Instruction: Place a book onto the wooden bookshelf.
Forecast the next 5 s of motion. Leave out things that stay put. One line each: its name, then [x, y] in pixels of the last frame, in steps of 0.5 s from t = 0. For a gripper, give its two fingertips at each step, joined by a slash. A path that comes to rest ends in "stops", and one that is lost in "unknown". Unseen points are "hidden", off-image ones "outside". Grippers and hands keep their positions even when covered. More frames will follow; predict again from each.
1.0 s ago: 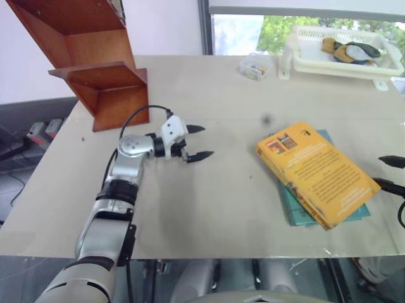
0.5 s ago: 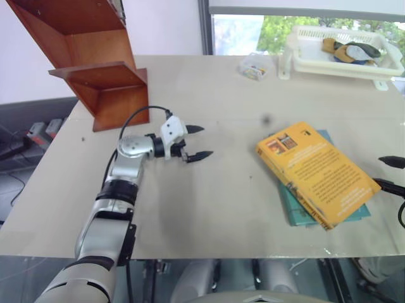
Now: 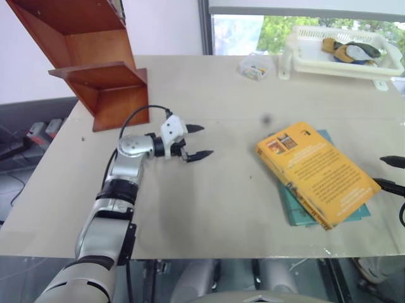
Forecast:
yellow book: [316, 172] [316, 172] [316, 172] [304, 170] [277, 170] [260, 169] [258, 169] [253, 170] [244, 171] stops
teal book: [314, 176] [314, 176] [313, 175] [302, 174] [278, 173] [261, 172] [260, 172] [262, 172] [264, 172] stops
left gripper: [204, 128]/[213, 151] [204, 126]/[213, 150] [207, 124]/[209, 155] [207, 132]/[208, 163] [207, 133]/[208, 164] [206, 138]/[209, 165] [204, 155]/[212, 167] [200, 155]/[207, 170] [194, 148]/[197, 174] [190, 147]/[194, 174] [188, 155]/[190, 165]
right gripper: [380, 158]/[370, 178] [387, 158]/[371, 177] [395, 168]/[373, 181] [355, 163]/[342, 184] [325, 154]/[312, 176] [313, 149]/[298, 171] [346, 153]/[322, 172] [325, 150]/[301, 170] [301, 144]/[280, 166] [306, 145]/[285, 167] [343, 163]/[328, 191]

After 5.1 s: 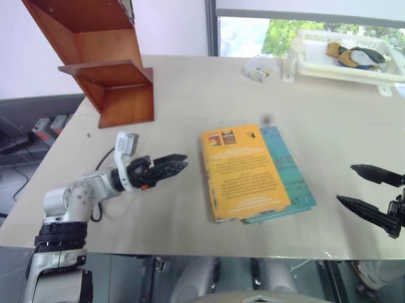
yellow book: [244, 172] [246, 171] [248, 171] [249, 155] [247, 48] [195, 11] [161, 18] [85, 29] [88, 43] [97, 52] [98, 52]
left gripper: [187, 157]/[189, 163] [204, 168]/[205, 160] [222, 172]/[223, 157] [221, 158]/[221, 149] [218, 56]/[219, 47] [178, 1]/[176, 0] [158, 20]/[155, 4] [104, 32]/[103, 14] [104, 41]/[102, 14] [124, 57]/[115, 15] [155, 73]/[137, 29]
right gripper: [350, 167]/[336, 196] [344, 175]/[334, 210] [336, 186]/[333, 229] [340, 182]/[336, 224] [351, 160]/[348, 200] [378, 106]/[396, 138] [366, 100]/[385, 128] [360, 94]/[377, 121] [357, 96]/[369, 123] [364, 105]/[372, 131] [376, 114]/[382, 140]

